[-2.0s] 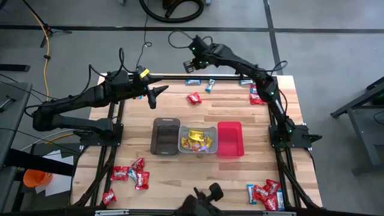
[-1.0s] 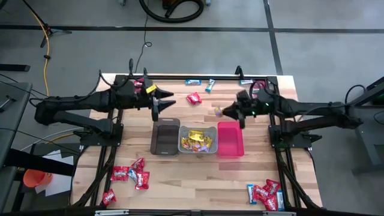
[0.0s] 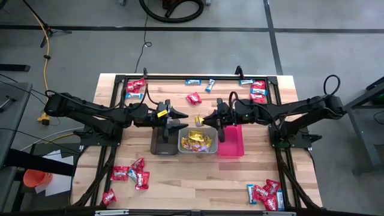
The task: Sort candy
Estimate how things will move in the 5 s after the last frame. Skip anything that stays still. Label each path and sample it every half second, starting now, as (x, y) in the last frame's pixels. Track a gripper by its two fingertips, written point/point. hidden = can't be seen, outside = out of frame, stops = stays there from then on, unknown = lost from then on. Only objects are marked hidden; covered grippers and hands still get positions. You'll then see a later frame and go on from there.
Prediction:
yellow wrapped candy: (199, 121) (199, 121) (199, 122) (199, 122) (197, 127) (196, 131) (199, 136) (202, 139) (204, 142) stops
robot's left gripper: (188, 117)/(188, 125) (188, 117)/(188, 125) (188, 117)/(188, 125) (188, 117)/(188, 125) (188, 117)/(188, 125) (188, 118)/(188, 126) (188, 118)/(188, 126) (188, 118)/(188, 125) (186, 112)/(186, 120) (182, 101)/(183, 108) (182, 101)/(183, 108)
robot's right gripper: (200, 122)/(200, 122) (200, 122)/(200, 122) (200, 122)/(200, 122) (200, 122)/(200, 122) (200, 122)/(200, 122) (197, 130)/(197, 130) (200, 139)/(201, 130) (201, 134)/(203, 123) (208, 134)/(210, 123) (248, 174)/(252, 165) (261, 193)/(266, 184)

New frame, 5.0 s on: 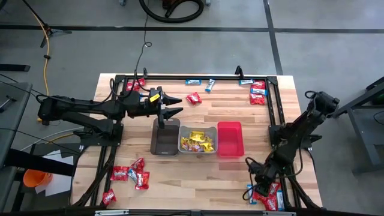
red candy packet: (260, 193) hidden hidden hidden (202, 138) (175, 137) (168, 136) (170, 135) (173, 133) (174, 133) (169, 134)
robot's right gripper: (261, 193)/(266, 184) (259, 196)/(264, 188) (261, 193)/(261, 192) (243, 167)/(243, 167) (201, 138)/(201, 138) (174, 137)/(174, 137) (169, 136)/(169, 136) (170, 139)/(170, 129) (173, 141)/(174, 131) (177, 142)/(178, 132) (171, 138)/(171, 127)

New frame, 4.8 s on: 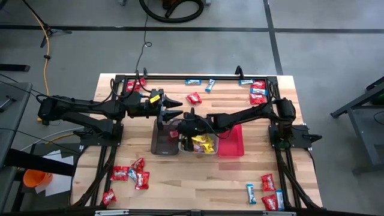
red candy packet: (173, 134) (162, 133) stops
robot's left gripper: (182, 104)/(183, 111) (182, 104)/(183, 111) (176, 100)/(177, 107) (179, 104)/(180, 111) (184, 111)/(184, 119) (184, 110)/(184, 118) (187, 91)/(190, 96) (192, 94)/(196, 99) (191, 98)/(195, 103) (190, 103)/(190, 104) (185, 97)/(185, 97)
robot's right gripper: (175, 140)/(175, 130) (179, 135)/(179, 124) (217, 128)/(218, 118) (218, 113)/(220, 106) (208, 118)/(210, 109) (206, 121)/(207, 110) (209, 116)/(210, 105) stops

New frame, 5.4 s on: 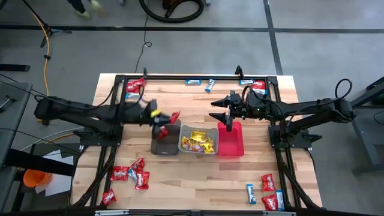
red candy packet: (174, 118) (169, 130) (166, 133) (163, 138) (170, 140) stops
robot's left gripper: (173, 120)/(173, 120) (168, 131)/(169, 133) (163, 127)/(164, 135) (160, 131)/(165, 135) (171, 124)/(170, 130) (166, 119)/(167, 130) (165, 122)/(166, 132) (146, 150)/(145, 159) (130, 158)/(134, 166) (133, 161)/(139, 166) (135, 163)/(136, 164)

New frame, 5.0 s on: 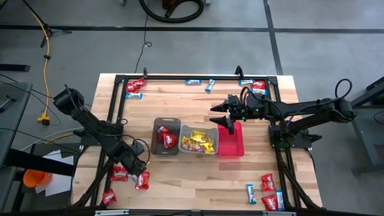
red candy packet: hidden (140, 159) (160, 137) (167, 131) (167, 137) (167, 141) stops
robot's left gripper: (136, 164)/(136, 165) (141, 156)/(141, 157) (162, 127)/(162, 127) (166, 131)/(167, 132) (164, 129)/(166, 136) (163, 128)/(165, 137) (169, 116)/(170, 125) stops
robot's right gripper: (210, 119)/(210, 110) (210, 109)/(210, 100) (210, 107)/(210, 99) (216, 116)/(213, 105) (222, 113)/(218, 102) (220, 109)/(217, 99) (220, 114)/(217, 104) (225, 153)/(224, 149) (263, 181)/(270, 175) (264, 183)/(272, 176) (267, 180)/(268, 179)

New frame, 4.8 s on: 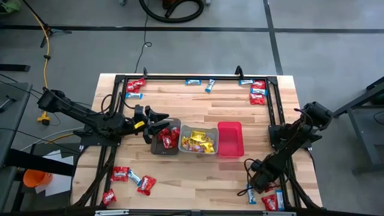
red candy packet: (269, 184) (251, 173) (203, 149) (178, 146) (167, 145) stops
robot's left gripper: (169, 116)/(169, 123) (169, 117)/(169, 124) (169, 116)/(169, 123) (167, 112)/(168, 119) (167, 112)/(167, 118) (167, 112)/(167, 118) (167, 111)/(167, 118) (167, 107)/(168, 114) (168, 106)/(169, 113) (168, 108)/(169, 114) (167, 105)/(170, 110)
robot's right gripper: (266, 184)/(271, 179) (250, 171)/(250, 170) (198, 144)/(198, 144) (166, 141)/(166, 140) (163, 140)/(163, 137) (164, 141)/(165, 130) (189, 128)/(190, 117) (221, 130)/(225, 122) (217, 123)/(220, 117) stops

